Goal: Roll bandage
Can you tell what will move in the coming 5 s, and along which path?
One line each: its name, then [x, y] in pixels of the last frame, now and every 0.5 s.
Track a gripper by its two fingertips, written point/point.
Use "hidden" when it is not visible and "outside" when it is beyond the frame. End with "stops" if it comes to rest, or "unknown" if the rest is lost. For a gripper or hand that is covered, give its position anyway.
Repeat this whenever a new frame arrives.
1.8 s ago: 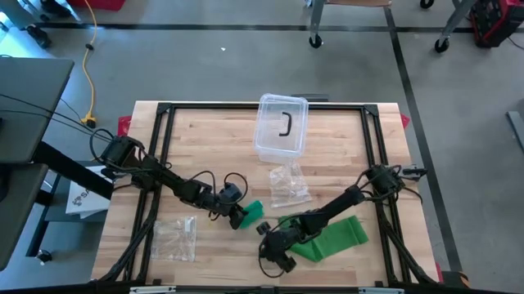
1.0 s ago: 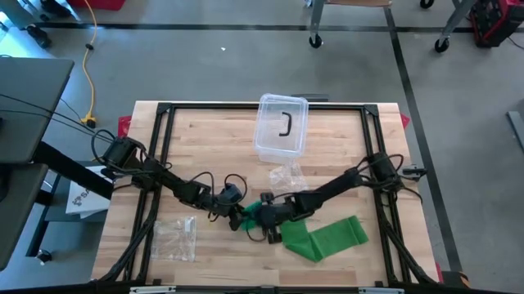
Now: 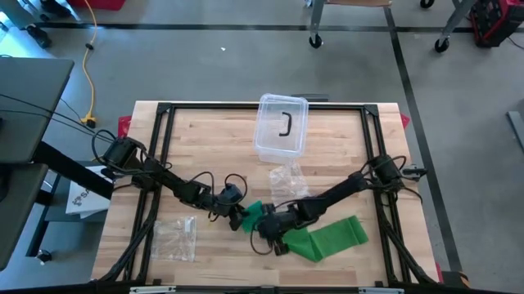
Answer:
robot's right gripper: [260, 236]/[260, 236] [259, 216]/[259, 216] [260, 231]/[260, 231] [256, 216]/[256, 216] [260, 238]/[260, 238] [254, 221]/[254, 221] [257, 232]/[257, 232] [255, 231]/[254, 227] [255, 235]/[253, 229] [257, 227]/[256, 224] [259, 233]/[258, 230]

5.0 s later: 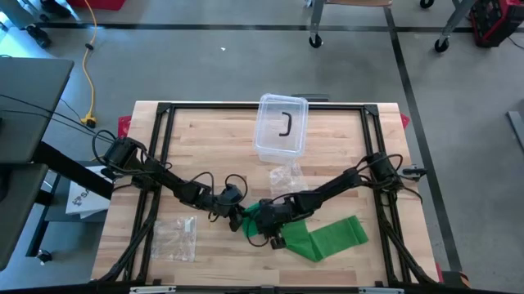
robot's right gripper: [259, 233]/[258, 230] [259, 235]/[258, 233] [258, 233]/[257, 231] [258, 237]/[257, 235] [252, 231]/[252, 228] [256, 235]/[256, 234] [258, 238]/[257, 237] [260, 244]/[258, 239] [262, 248]/[261, 244] [263, 247]/[261, 243] [260, 241]/[260, 241]

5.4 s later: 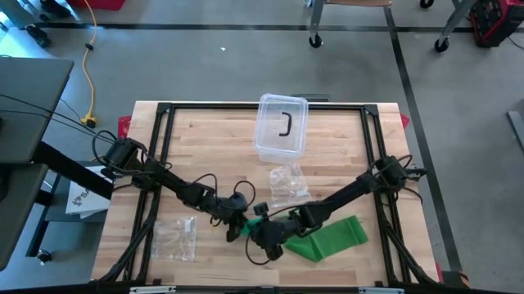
teal green bandage: [253, 228] [251, 238] [251, 241] [249, 235] [246, 226] [248, 229] stops
robot's left gripper: [250, 224]/[250, 226] [249, 229]/[248, 236] [249, 229]/[247, 238] [236, 229]/[235, 237] [233, 234]/[235, 244] [233, 223]/[236, 234] [235, 229]/[237, 241] [235, 225]/[238, 236] [242, 222]/[245, 231] [251, 218]/[252, 222] [252, 220]/[252, 220]
robot's right gripper: [250, 234]/[250, 234] [250, 235]/[250, 235] [250, 237]/[250, 237] [245, 233]/[245, 233] [246, 222]/[246, 222] [248, 224]/[248, 224] [250, 223]/[250, 223] [253, 226]/[253, 226] [253, 226]/[253, 226] [253, 228]/[253, 228] [255, 234]/[255, 234]

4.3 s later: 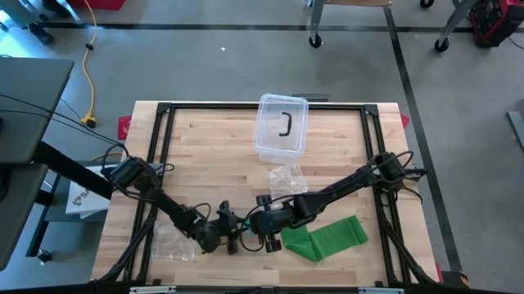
teal green bandage: [251, 226] [251, 227] [251, 228] [251, 229] [249, 235] [248, 244] [245, 251] [243, 256] [241, 261] stops
robot's left gripper: [249, 221]/[251, 226] [252, 219]/[252, 219] [250, 230]/[250, 230] [241, 230]/[241, 230] [239, 240]/[239, 240] [235, 247]/[235, 247] [229, 239]/[229, 239] [222, 237]/[222, 237] [232, 258]/[232, 258] [237, 251]/[237, 251] [235, 249]/[235, 249]
robot's right gripper: [253, 227]/[253, 227] [254, 232]/[254, 232] [255, 235]/[255, 235] [249, 231]/[249, 231] [248, 222]/[248, 222] [252, 236]/[252, 236] [249, 242]/[246, 235] [257, 236]/[253, 227] [254, 275]/[249, 267] [248, 275]/[244, 267] [247, 272]/[240, 257]

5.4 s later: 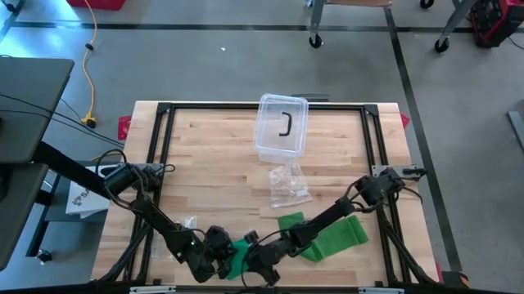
teal green bandage: [239, 258] [240, 260] [240, 261] [241, 262] [242, 261] [247, 259] [252, 255] [253, 252] [251, 249] [251, 254] [252, 256]
robot's left gripper: [234, 248]/[234, 248] [234, 249]/[234, 249] [235, 249]/[236, 256] [234, 267]/[233, 274] [237, 266]/[238, 274] [241, 265]/[241, 268] [249, 263]/[250, 265] [251, 254]/[252, 256] [244, 251]/[244, 254] [249, 257]/[249, 260] [252, 258]/[252, 261]
robot's right gripper: [247, 271]/[243, 263] [248, 272]/[247, 270] [249, 269]/[248, 268] [248, 264]/[248, 262] [250, 265]/[250, 264] [257, 274]/[254, 265] [261, 278]/[257, 269] [258, 262]/[255, 254] [253, 252]/[250, 244] [258, 265]/[254, 258] [255, 261]/[252, 254]

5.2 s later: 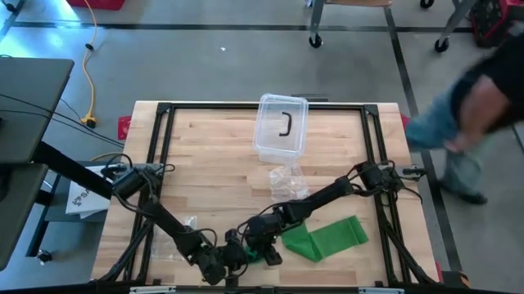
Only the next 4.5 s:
teal green bandage: [253, 254] [258, 253] [261, 256] [262, 254] [263, 251] stops
robot's left gripper: [252, 256]/[252, 259] [252, 256]/[253, 259] [252, 259]/[252, 262] [245, 257]/[246, 259] [251, 251]/[251, 254] [250, 251]/[251, 253] [250, 254]/[251, 257] [250, 249]/[253, 257] [254, 238]/[260, 247] [260, 234]/[263, 245]
robot's right gripper: [255, 261]/[252, 254] [263, 251]/[260, 242] [281, 257]/[279, 248] [276, 254]/[274, 245] [275, 255]/[273, 246] [286, 248]/[285, 239] [266, 246]/[266, 238] [265, 242]/[265, 242] [263, 244]/[263, 244] [267, 254]/[267, 254]

